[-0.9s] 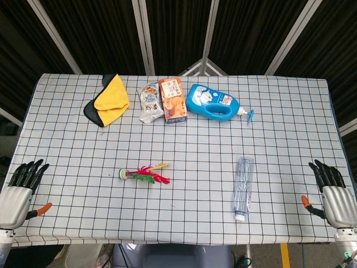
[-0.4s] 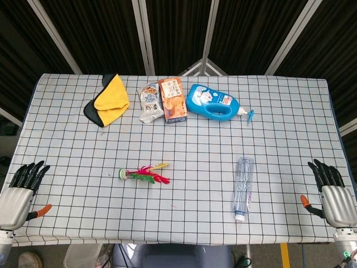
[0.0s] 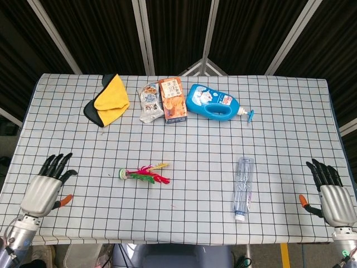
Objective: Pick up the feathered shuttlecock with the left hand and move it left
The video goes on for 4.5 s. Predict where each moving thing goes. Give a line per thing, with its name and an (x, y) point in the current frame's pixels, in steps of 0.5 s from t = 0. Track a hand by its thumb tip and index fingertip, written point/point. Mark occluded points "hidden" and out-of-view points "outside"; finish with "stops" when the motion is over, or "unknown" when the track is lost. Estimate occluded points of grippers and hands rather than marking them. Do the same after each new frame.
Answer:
feathered shuttlecock: (144, 174) (144, 174) (144, 174) (144, 174) (146, 177) (135, 164) (121, 166) (114, 167) (111, 162) (114, 165)
left robot hand: (72, 196)/(77, 174) (120, 189)/(126, 174) (144, 185)/(150, 174) (148, 183)/(153, 177) (146, 177)/(148, 174) (126, 167)/(127, 165) (110, 165)/(112, 164) (105, 168)/(106, 166) (104, 168)/(105, 165) (105, 175)/(108, 156)

